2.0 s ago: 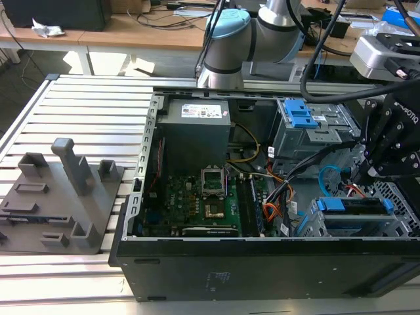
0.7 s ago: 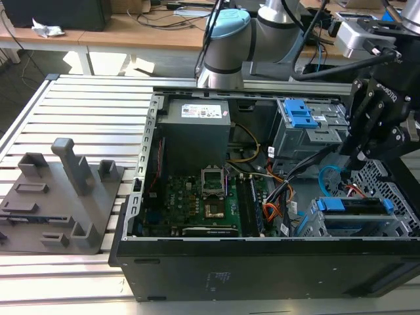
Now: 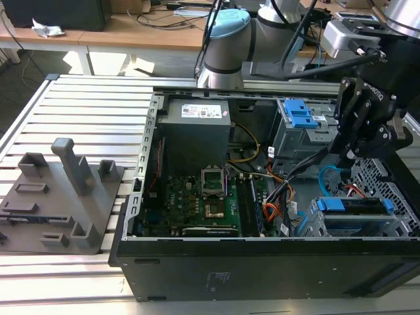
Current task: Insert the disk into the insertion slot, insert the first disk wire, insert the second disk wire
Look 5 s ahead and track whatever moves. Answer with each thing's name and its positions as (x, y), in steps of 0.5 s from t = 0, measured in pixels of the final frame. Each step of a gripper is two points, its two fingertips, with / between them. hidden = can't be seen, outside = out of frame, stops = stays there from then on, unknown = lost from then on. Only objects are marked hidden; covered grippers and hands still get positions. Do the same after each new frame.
gripper: (339, 151)/(345, 163) (337, 150)/(344, 163) (339, 155)/(347, 167) (343, 159)/(352, 171) (342, 165)/(351, 176) (342, 166)/(351, 178) (345, 170)/(348, 173) (346, 170)/(348, 173) (351, 180)/(354, 184) (353, 184)/(356, 188) (351, 181)/(353, 184)

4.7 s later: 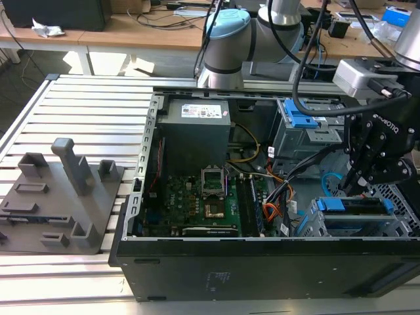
gripper: (353, 184)/(356, 188) (349, 177)/(351, 180) (346, 172)/(348, 175) (346, 172)/(348, 175) (346, 172)/(348, 175) (349, 176)/(351, 180) (352, 181)/(354, 184) (354, 183)/(355, 186) (354, 185)/(356, 188) (355, 187)/(356, 190) (356, 188)/(358, 192)

